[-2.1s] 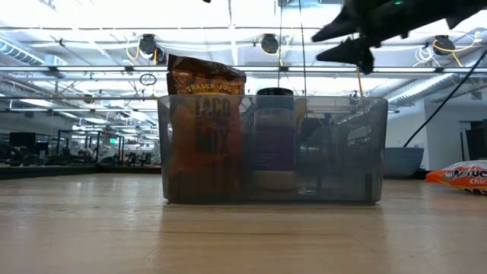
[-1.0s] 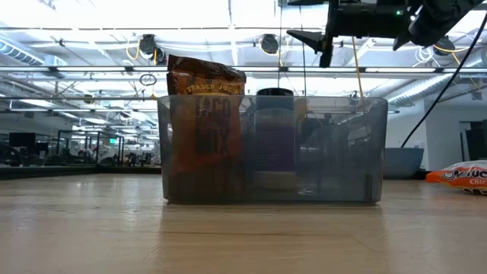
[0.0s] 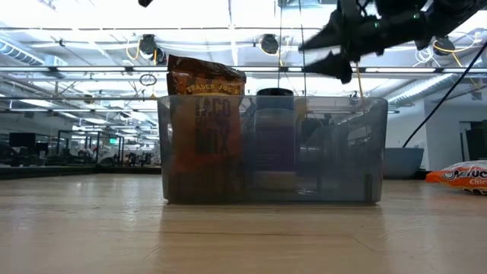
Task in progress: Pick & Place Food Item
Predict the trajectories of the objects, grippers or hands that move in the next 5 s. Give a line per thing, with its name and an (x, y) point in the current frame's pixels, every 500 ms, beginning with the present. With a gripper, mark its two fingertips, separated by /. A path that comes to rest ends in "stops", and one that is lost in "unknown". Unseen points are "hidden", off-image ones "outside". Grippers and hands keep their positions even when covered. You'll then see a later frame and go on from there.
small glass spice jar: hidden hidden hidden hidden hidden hidden hidden hidden hidden (313, 81) (291, 19)
robot's left gripper: outside (209, 3)/outside (216, 8)/outside (216, 5)/outside (216, 5)/outside (216, 5)/outside (215, 5)/outside (215, 5)/outside (212, 9)/outside (193, 1)/outside outside
robot's right gripper: (297, 48)/(300, 68) (323, 115)/(328, 120) (353, 150)/(359, 154) (352, 160)/(360, 166) (346, 163)/(354, 168) (344, 161)/(351, 166) (346, 163)/(353, 167) (347, 164)/(353, 167) (330, 139)/(335, 145) (303, 77)/(306, 88) (284, 10)/(286, 25)

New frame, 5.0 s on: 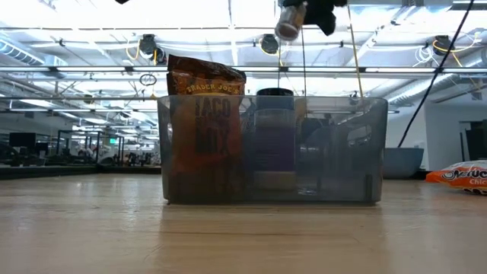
small glass spice jar: (291, 19) (283, 11) (305, 32) (318, 75) (321, 111) (316, 128) (314, 137) (313, 143) (311, 141) (322, 160) (323, 163)
robot's right gripper: (284, 10)/(286, 25) outside/(270, 15) (293, 5)/(287, 31) (315, 63)/(309, 82) (316, 106)/(315, 118) (305, 111)/(307, 122) (300, 131)/(301, 141) (301, 139)/(301, 148) (300, 135)/(300, 147) (304, 124)/(302, 143) (318, 20)/(311, 51)

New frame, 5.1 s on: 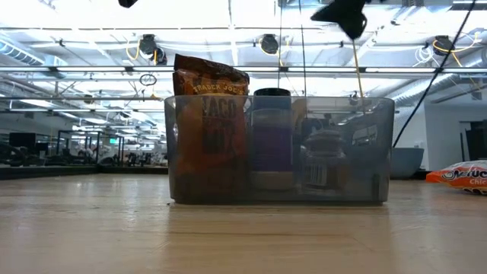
orange ramen packet: (469, 177) (469, 177) (469, 177) (469, 177) (469, 177) (465, 176) (460, 174) (458, 174) (467, 167) (472, 133) (455, 86)
robot's right gripper: outside/(310, 25) outside/(366, 25) outside outside outside outside outside outside outside outside (461, 42)/(461, 42)

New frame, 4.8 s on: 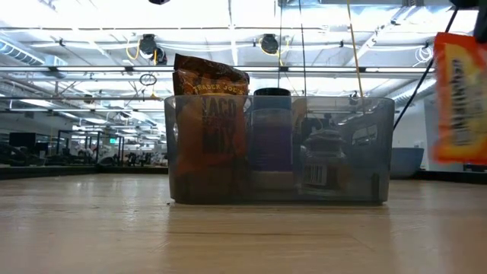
orange ramen packet: (469, 99) (435, 67) (402, 34) (392, 134) (379, 166) (376, 170) (376, 170) (376, 170) (376, 170) (376, 170) (370, 165)
robot's right gripper: (477, 44)/(477, 44) (436, 37)/(436, 37) outside outside (358, 2)/(358, 2) (393, 21)/(391, 22) (436, 58)/(402, 64) (417, 127)/(389, 115) (418, 142)/(385, 124) (434, 172)/(390, 150) (414, 183)/(380, 161)

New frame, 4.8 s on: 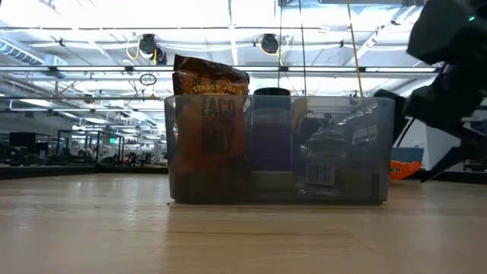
orange ramen packet: (376, 170) (361, 157) (346, 143) (345, 78) (345, 17) (325, 3) (305, 13) (285, 14) (273, 8) (275, 7) (277, 6)
robot's right gripper: (424, 181)/(386, 158) (399, 177)/(382, 165) (368, 143)/(368, 143) (346, 61)/(346, 61) outside outside outside outside outside outside outside

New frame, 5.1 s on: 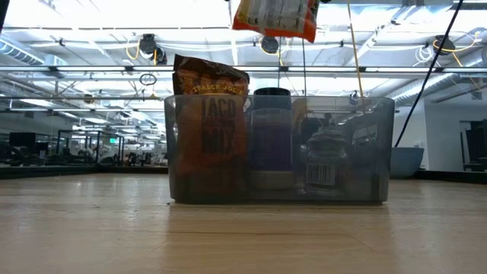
orange ramen packet: (278, 6) (273, 10) (268, 14) (267, 15) (295, 24) (289, 20) (290, 17) (297, 16) (301, 16) (298, 17) (217, 35)

